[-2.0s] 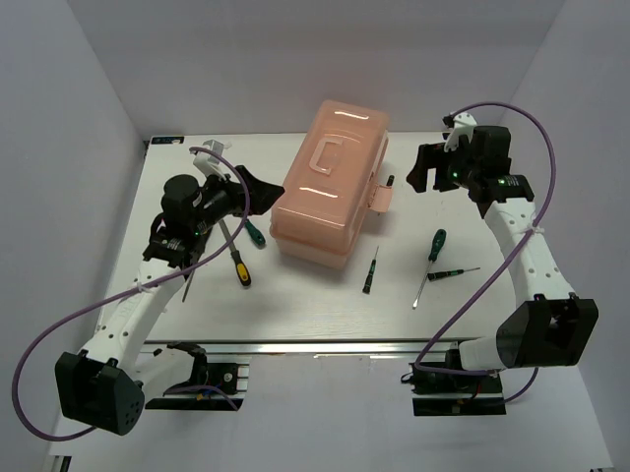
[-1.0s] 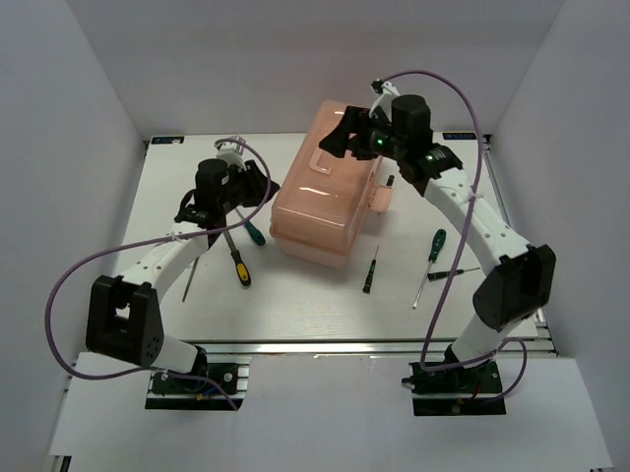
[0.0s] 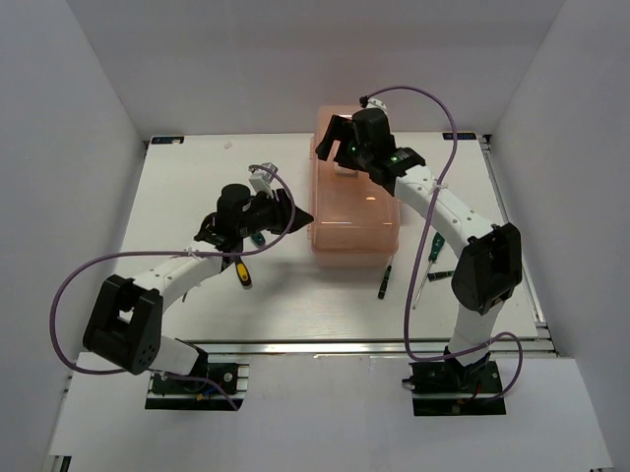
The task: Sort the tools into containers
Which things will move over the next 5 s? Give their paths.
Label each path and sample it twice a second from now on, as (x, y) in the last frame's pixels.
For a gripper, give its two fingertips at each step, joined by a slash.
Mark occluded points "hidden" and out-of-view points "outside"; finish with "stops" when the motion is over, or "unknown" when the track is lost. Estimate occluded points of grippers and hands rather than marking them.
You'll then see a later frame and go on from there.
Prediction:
pink plastic toolbox: (354, 187) (354, 187) (354, 187) (349, 187) (348, 188) (348, 188) (348, 188) (348, 188) (347, 187) (337, 182) (330, 170)
small black-green precision screwdriver: (386, 277) (398, 280) (402, 280) stops
robot's left gripper: (303, 215)/(311, 216) (281, 190)/(300, 193) (278, 179)/(298, 183) (302, 168)/(319, 169) (313, 163)/(329, 160) (326, 156)/(342, 154) (330, 157)/(344, 155) (332, 157)/(342, 154) (336, 155)/(340, 153) (328, 144)/(329, 143) (309, 127)/(309, 125)
robot's right gripper: (318, 150)/(345, 158) (319, 151)/(347, 159) (316, 148)/(340, 158) (321, 148)/(334, 157) (320, 149)/(331, 157) (322, 144)/(333, 153) (320, 139)/(334, 152) (336, 137)/(357, 147) (394, 146)/(417, 146) (401, 171)/(424, 172) (390, 192)/(408, 196)

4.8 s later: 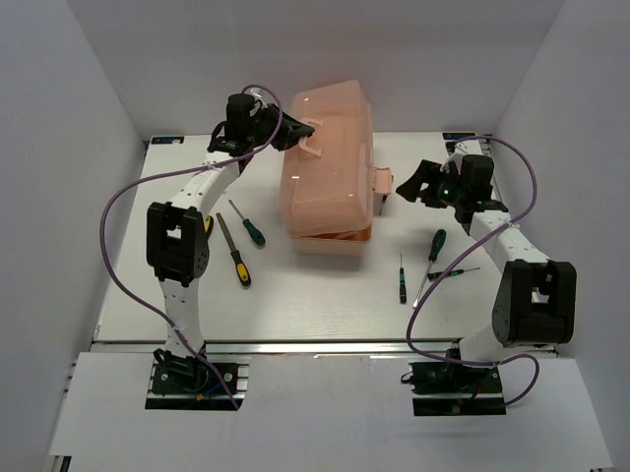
pink plastic toolbox: (330, 171) (331, 167) (321, 168) (313, 170) (308, 175) (305, 176) (303, 177) (302, 178) (303, 178) (315, 179) (321, 179)
robot's left gripper: (312, 131)/(312, 129) (311, 130)/(311, 128) (296, 134)/(296, 132) (249, 148)/(249, 146) (237, 171)/(238, 169) (237, 176)/(238, 174) (229, 199)/(234, 192) (227, 208)/(232, 200) (226, 209)/(232, 201) (227, 207)/(233, 199) (236, 201)/(241, 193)
robot's right gripper: (398, 189)/(418, 193) (370, 204)/(385, 208) (375, 200)/(375, 200) (381, 197)/(381, 197) (389, 200)/(389, 200) (389, 200)/(389, 200) (388, 201)/(388, 201) (388, 201)/(388, 201) (389, 200)/(390, 200) (400, 198)/(401, 198) (407, 200)/(407, 200)

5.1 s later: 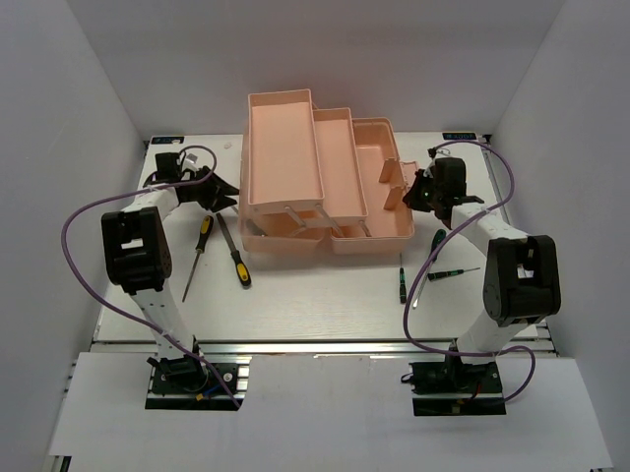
short green-handled screwdriver: (250, 225) (251, 225) (252, 225) (250, 224) (241, 217) (227, 195) (231, 161) (251, 156) (266, 174) (254, 175) (250, 175)
robot's left gripper: (237, 201)/(241, 193) (229, 214)/(237, 204) (235, 221)/(245, 211) (239, 220)/(244, 215) (237, 217)/(237, 217) (210, 173)/(210, 173) (207, 138)/(207, 138) (237, 111)/(237, 111) (262, 149)/(274, 146) (248, 141)/(278, 134) (200, 190)/(228, 175)
robot's right gripper: (407, 200)/(407, 200) (389, 210)/(404, 210) (389, 212)/(405, 211) (389, 213)/(405, 211) (388, 213)/(405, 211) (385, 213)/(402, 212) (385, 213)/(402, 212) (386, 213)/(404, 210) (398, 211)/(421, 204) (429, 229)/(448, 233) (429, 239)/(446, 245)

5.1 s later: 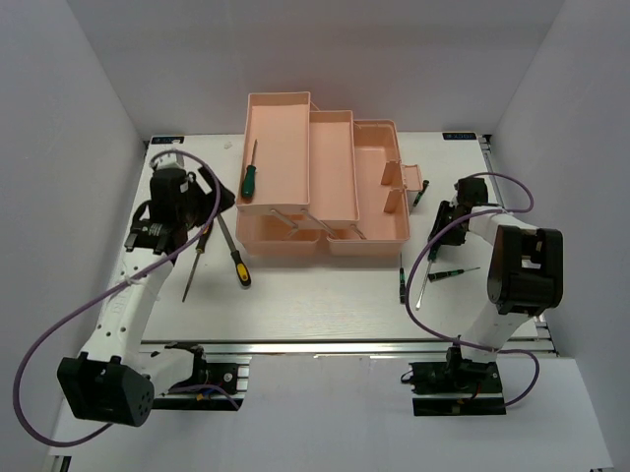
long green-handled screwdriver: (431, 262) (438, 241) (396, 168) (310, 122) (283, 158) (268, 161) (262, 162) stops
flat file with yellow-black handle: (234, 253) (234, 253) (234, 253) (234, 253) (234, 253) (234, 253) (234, 253) (228, 259) (219, 267) stops
robot's left gripper: (202, 210)/(230, 194) (202, 242)/(227, 224) (202, 260)/(226, 241) (202, 260)/(226, 240) (208, 269)/(231, 249) (219, 269)/(234, 257) (228, 274)/(245, 260) (224, 267)/(235, 257) (211, 291)/(223, 283) (209, 275)/(222, 268) (216, 274)/(223, 271)
robot's right gripper: (432, 239)/(442, 243) (441, 216)/(451, 220) (399, 124)/(409, 124) (287, 90)/(294, 91) (277, 118)/(296, 116) (356, 124)/(375, 108) (376, 196)/(393, 184) (376, 200)/(392, 188) stops

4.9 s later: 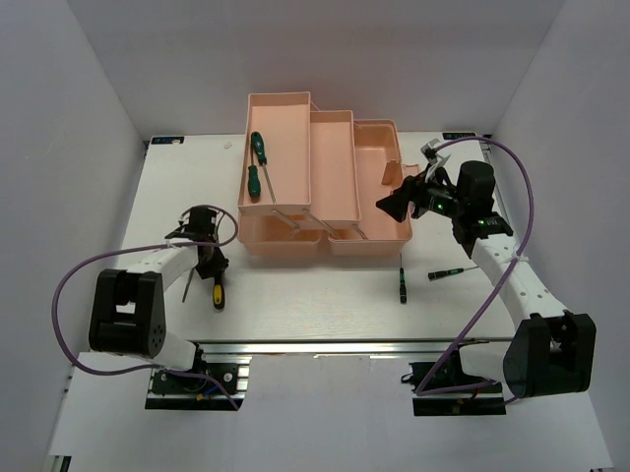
flat file with yellow-black handle: (218, 270) (222, 259) (207, 215) (250, 154) (319, 129) (337, 146) (344, 168) stops
robot's left gripper: (214, 274)/(221, 270) (219, 263)/(226, 258) (206, 233)/(213, 227) (237, 153)/(243, 148) (325, 134)/(331, 131) (329, 142)/(340, 137) (303, 120)/(303, 120) (178, 218)/(196, 204) (184, 252)/(204, 243) (189, 244)/(208, 239) (194, 248)/(202, 247)
robot's right gripper: (377, 201)/(394, 191) (377, 201)/(393, 191) (377, 202)/(391, 194) (380, 202)/(384, 199) (382, 199)/(389, 194) (383, 204)/(392, 198) (380, 209)/(396, 197) (378, 224)/(390, 207) (379, 231)/(385, 220) stops

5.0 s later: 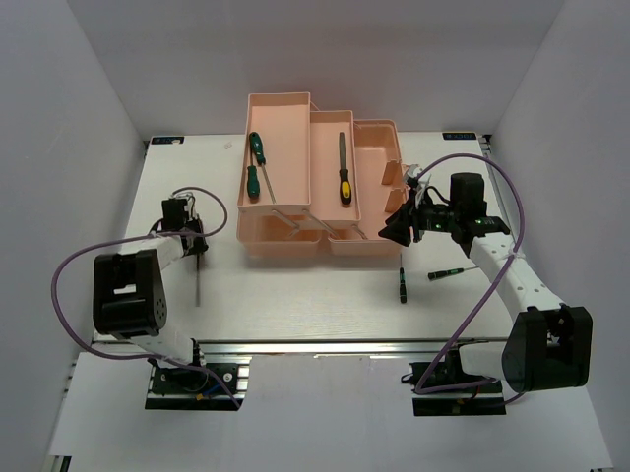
round file with yellow-black handle: (198, 258) (201, 253) (205, 218) (297, 155) (330, 148) (328, 164) stops
small black-green precision screwdriver: (451, 273) (451, 273) (451, 273) (451, 273) (451, 273) (451, 273) (451, 273) (451, 273) (454, 271) (454, 244) (398, 201)
robot's left gripper: (194, 248)/(202, 247) (197, 250)/(203, 247) (199, 211)/(205, 208) (302, 131)/(308, 130) (337, 133)/(343, 133) (336, 119)/(349, 119) (234, 154)/(257, 150) (228, 221)/(249, 213) (234, 216)/(254, 208) (243, 204)/(260, 199) (272, 179)/(291, 179)
robot's right gripper: (379, 232)/(385, 221) (378, 231)/(385, 221) (382, 223)/(382, 223) (393, 213)/(393, 213) (406, 215)/(411, 211) (401, 243)/(413, 224) (427, 279)/(424, 259) (442, 285)/(437, 270) (445, 275)/(444, 271) (447, 251)/(447, 248) (381, 183)/(383, 183)

